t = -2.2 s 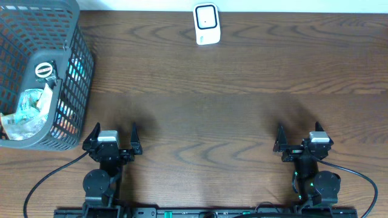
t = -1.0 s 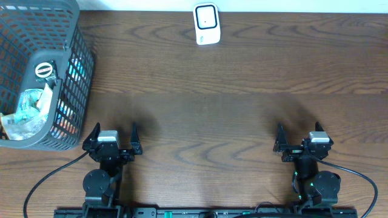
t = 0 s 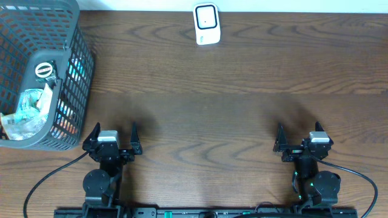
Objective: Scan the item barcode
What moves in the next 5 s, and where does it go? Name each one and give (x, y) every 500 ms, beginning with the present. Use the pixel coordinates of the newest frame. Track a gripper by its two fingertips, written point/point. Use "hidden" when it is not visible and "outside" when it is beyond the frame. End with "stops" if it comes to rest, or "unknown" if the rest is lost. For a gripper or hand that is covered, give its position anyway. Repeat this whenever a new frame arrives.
robot's left gripper: (100, 124)/(133, 124) (127, 122)/(156, 131) (120, 117)/(153, 137) (75, 81)/(119, 92) outside/(101, 5) outside/(19, 17) outside/(25, 61) (22, 101)/(49, 88) (39, 111)/(64, 100) (49, 105)/(51, 104) (13, 65)/(14, 64)

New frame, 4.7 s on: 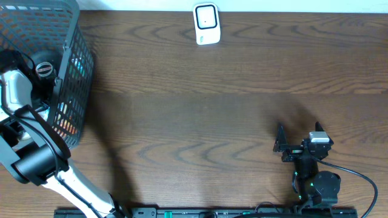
white snack bag: (28, 116) hidden (52, 5) (200, 58) (217, 105) stops
robot's left gripper: (49, 104)/(50, 103) outside outside (205, 52)/(206, 52) (217, 81)/(237, 89) (155, 3)/(181, 7) outside outside/(13, 39) (10, 90)/(42, 84) (26, 94)/(49, 94) (37, 97)/(40, 97)

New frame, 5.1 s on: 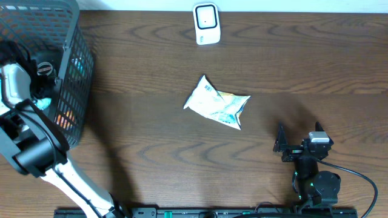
teal wrapped packet: (38, 98) hidden (166, 17) (223, 52) (224, 66) (224, 75) stops
orange tissue pack: (64, 121) (64, 121) (64, 121) (64, 121) (64, 121) (64, 121) (64, 121) (64, 121) (64, 121) (64, 120) (61, 110)
robot's left gripper: (36, 95)/(38, 95) outside (168, 7)/(172, 8) (222, 53)/(224, 54) (217, 65)/(230, 70) outside outside/(14, 44) (32, 103)/(53, 79) (56, 117)/(60, 89) (64, 123)/(67, 100) (64, 115)/(64, 114)

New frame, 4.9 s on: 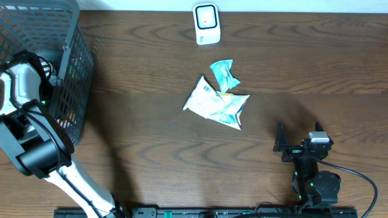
orange tissue pack: (64, 119) (52, 74) (41, 28) hidden (189, 76) stops
robot's left gripper: (64, 118)/(65, 112) (50, 98)/(50, 97) outside (141, 20)/(142, 20) (180, 60)/(184, 61) (174, 61)/(190, 63) outside outside/(21, 18) (48, 64)/(68, 50) (66, 73)/(81, 64) (74, 69)/(76, 68)

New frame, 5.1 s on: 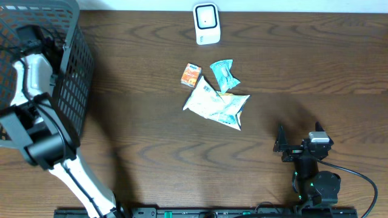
teal tissue pack: hidden (22, 10) (101, 35) (181, 59) (202, 71) (209, 81) (212, 84) stops
robot's left gripper: (70, 66)/(72, 64) (13, 13)/(15, 10) (125, 22)/(128, 22) (190, 60)/(193, 60) (208, 76)/(220, 75) (183, 55)/(205, 51) (33, 31)/(61, 15) (5, 49)/(28, 29) (20, 53)/(43, 38) (29, 71)/(56, 62) (34, 74)/(61, 67)

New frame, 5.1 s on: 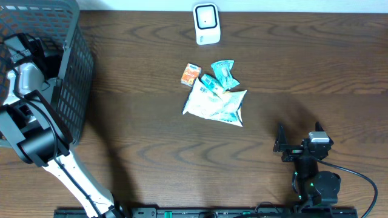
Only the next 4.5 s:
dark box with round white label: hidden hidden hidden (99, 28) (149, 57) (168, 88) (170, 101) stops
robot's left gripper: (34, 73)/(60, 66) (39, 72)/(55, 67) (14, 52)/(31, 43) (25, 20)/(44, 9) (142, 57)/(160, 53) (162, 86)/(179, 88) (157, 90)/(184, 93) (120, 72)/(156, 72) (84, 99)/(119, 85) (84, 100)/(119, 85)
robot's right gripper: (280, 123)/(313, 122) (280, 123)/(313, 122) (280, 123)/(313, 122) (280, 123)/(313, 122) (280, 123)/(313, 122) (280, 123)/(313, 122) (280, 123)/(313, 122) (280, 123)/(313, 122) (280, 123)/(314, 122) (264, 140)/(278, 121)

